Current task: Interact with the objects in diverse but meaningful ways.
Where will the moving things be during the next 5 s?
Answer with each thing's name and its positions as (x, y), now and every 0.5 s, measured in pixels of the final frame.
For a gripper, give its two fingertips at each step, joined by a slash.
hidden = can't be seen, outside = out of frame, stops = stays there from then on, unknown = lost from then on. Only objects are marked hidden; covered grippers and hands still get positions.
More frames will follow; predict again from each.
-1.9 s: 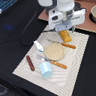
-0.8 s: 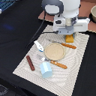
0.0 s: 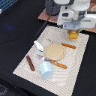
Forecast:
yellow toy bread: (73, 32) (76, 29) (69, 37) (62, 43) (60, 47) (57, 50) (56, 51) stops
gripper: (69, 30)/(77, 31) (71, 27)/(80, 28) (64, 34)/(73, 36) (58, 39)/(67, 41) (55, 43)/(63, 46) (52, 46)/(60, 49) (51, 48)/(60, 51) (51, 45)/(64, 50) (50, 39)/(64, 45) (49, 38)/(64, 45) (48, 40)/(63, 46)

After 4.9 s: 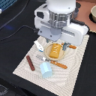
gripper: (48, 39)/(63, 46) (48, 43)/(64, 41) (51, 47)/(60, 37) (55, 49)/(54, 37) (49, 55)/(48, 41) (39, 63)/(40, 48) (38, 66)/(35, 50) (39, 66)/(36, 51) (41, 67)/(38, 52) (43, 70)/(40, 55) (44, 72)/(41, 57)

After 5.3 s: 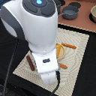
light blue milk carton: hidden hidden hidden hidden (59, 50) (60, 42) (62, 31) (62, 25) (60, 24) (57, 28) (56, 30)
gripper: (45, 73)/(41, 58) (45, 74)/(41, 59) (44, 73)/(42, 61) (44, 72)/(42, 63) (53, 61)/(50, 51) (62, 45)/(57, 36) (64, 32)/(58, 24) (65, 24)/(59, 17) (63, 24)/(58, 18) (58, 30)/(53, 25) (56, 32)/(51, 28)

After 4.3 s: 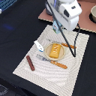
light blue milk carton: (57, 27) (56, 29) (55, 31) (55, 32) stops
white and blue toy fish: (39, 46) (39, 46) (39, 46) (39, 46) (39, 46) (39, 46) (39, 46) (39, 46) (39, 46) (39, 46) (36, 48)
gripper: (60, 27)/(55, 22) (56, 33)/(51, 28) (58, 31)/(52, 26) (61, 21)/(51, 15) (54, 17)/(48, 10) (47, 20)/(49, 12) (40, 25)/(47, 17) (34, 32)/(45, 25) (33, 40)/(43, 34) (31, 47)/(42, 40) (31, 48)/(37, 45)

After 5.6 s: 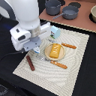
white and blue toy fish: (35, 47) (37, 43) (40, 45) (42, 54) (43, 66) (44, 72) (46, 74) (47, 75) stops
gripper: (32, 47)/(36, 45) (34, 42)/(39, 40) (37, 41)/(43, 40) (38, 52)/(44, 51) (38, 65)/(44, 64) (42, 71)/(47, 70) (43, 72)/(49, 72) (42, 73)/(50, 72) (36, 68)/(55, 66) (34, 58)/(52, 54) (30, 57)/(46, 51)

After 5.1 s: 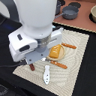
brown toy sausage: (30, 63) (30, 63) (30, 63) (29, 64) (30, 61) (32, 50) (34, 42) (37, 38) (38, 39) (41, 39) (43, 39)
gripper: (29, 58)/(45, 51) (24, 61)/(38, 54) (20, 63)/(33, 57) (24, 61)/(29, 59) (26, 59)/(29, 57) (28, 47)/(30, 46) (30, 38)/(32, 36) (33, 34)/(35, 33) (34, 37)/(35, 35) (37, 37)/(39, 35) (40, 36)/(43, 35)

